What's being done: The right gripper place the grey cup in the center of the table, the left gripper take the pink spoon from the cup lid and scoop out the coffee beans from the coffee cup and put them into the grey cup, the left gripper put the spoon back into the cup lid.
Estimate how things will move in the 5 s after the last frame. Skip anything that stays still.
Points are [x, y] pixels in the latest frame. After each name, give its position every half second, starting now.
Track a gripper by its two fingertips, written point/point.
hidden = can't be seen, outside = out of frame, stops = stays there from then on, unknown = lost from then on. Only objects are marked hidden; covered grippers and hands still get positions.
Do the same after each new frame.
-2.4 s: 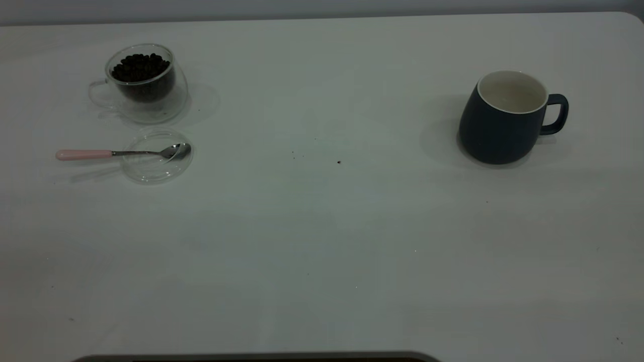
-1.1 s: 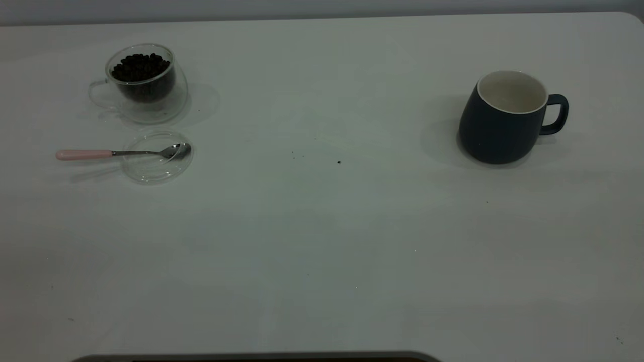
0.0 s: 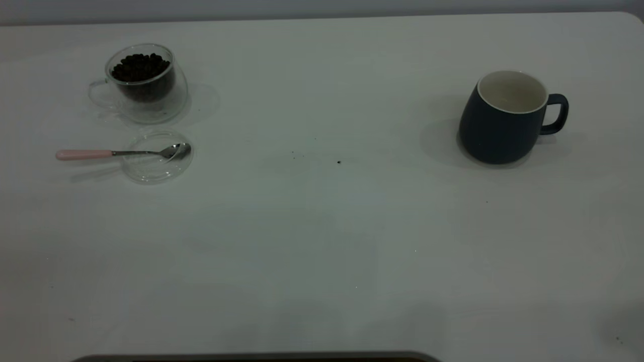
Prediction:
dark grey mug: [510, 118] [510, 118] [510, 118] [510, 118] [490, 118] [438, 119] [377, 125] [350, 128] stops
robot's right gripper: outside outside [630, 85]/outside [595, 119]/[606, 86] [558, 126]/[561, 90] [489, 133]/[493, 96] [380, 135]/[392, 96] [335, 103]/[356, 65] outside outside outside

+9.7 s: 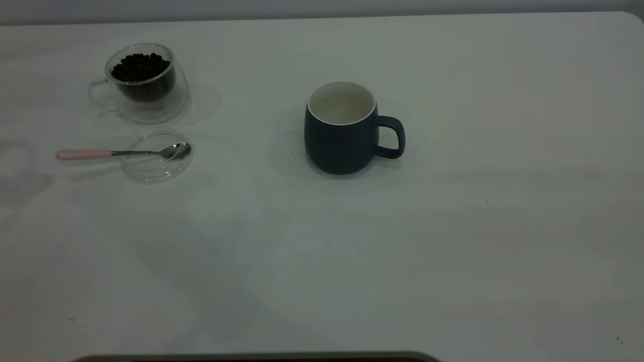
pink-handled spoon: [123, 153] [123, 153] [123, 153] [123, 153] [123, 153] [123, 153] [124, 148] [116, 151] [82, 123] [58, 47] [68, 30]
robot's left gripper: outside outside/[12, 102] [26, 165]/[46, 139] [58, 166]/[73, 140] [79, 165]/[90, 137] [85, 166]/[94, 142] [86, 152]/[89, 144] [76, 154]/[78, 149] [33, 116]/[36, 112] outside [41, 12]/[46, 13]

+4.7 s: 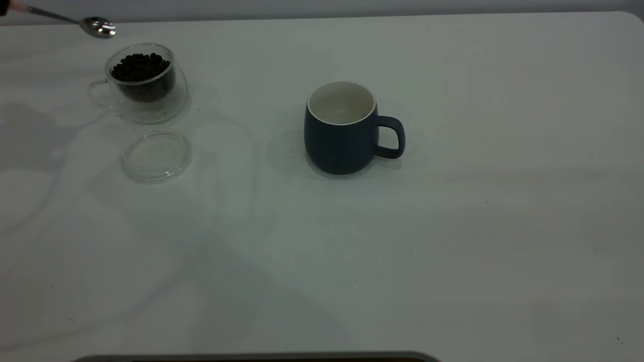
pink-handled spoon: [47, 14] [84, 42] [98, 64] [96, 66] [92, 67] [89, 68] [86, 70] [80, 60] [76, 51] [83, 49] [138, 51]
robot's left gripper: outside [50, 31]/[54, 32] [64, 55]/[68, 56] [60, 58]/[65, 55] [59, 59]/[64, 55] [51, 66]/[55, 61] [52, 76]/[54, 71] [41, 67]/[42, 60] [37, 59]/[37, 52] [38, 58]/[37, 50] [100, 58]/[100, 51]

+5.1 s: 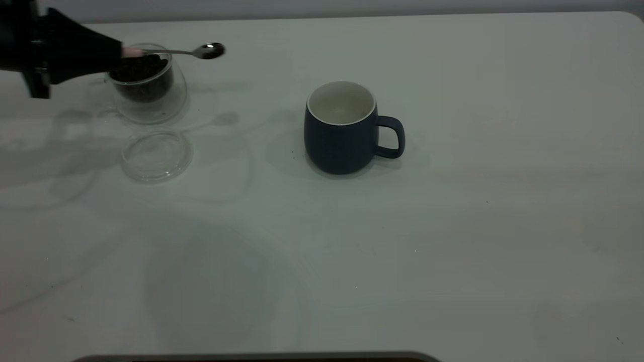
pink-handled spoon: [156, 51] [220, 56] [268, 70] [287, 81] [292, 80] [253, 61] [146, 46] [72, 84] [59, 134] [79, 138] [103, 144]
robot's left gripper: [119, 59]/[119, 52] [188, 61]/[188, 54] [240, 72]/[242, 65] [254, 78]/[256, 75] [265, 82]/[267, 82] [218, 43]/[221, 41] [86, 29]/[87, 23] [11, 83]/[12, 76] [3, 131]/[6, 126] [34, 140]/[37, 135] [67, 150]/[69, 145]

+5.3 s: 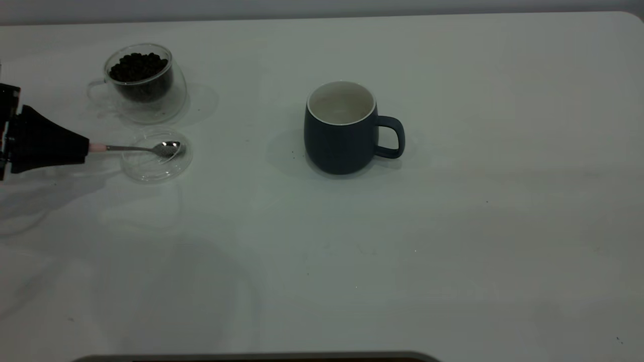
robot's left gripper: [81, 155]/[83, 150] [83, 156]/[85, 151] [79, 163]/[85, 151] [73, 170]/[82, 154] [41, 134]/[56, 114] outside outside outside outside outside outside

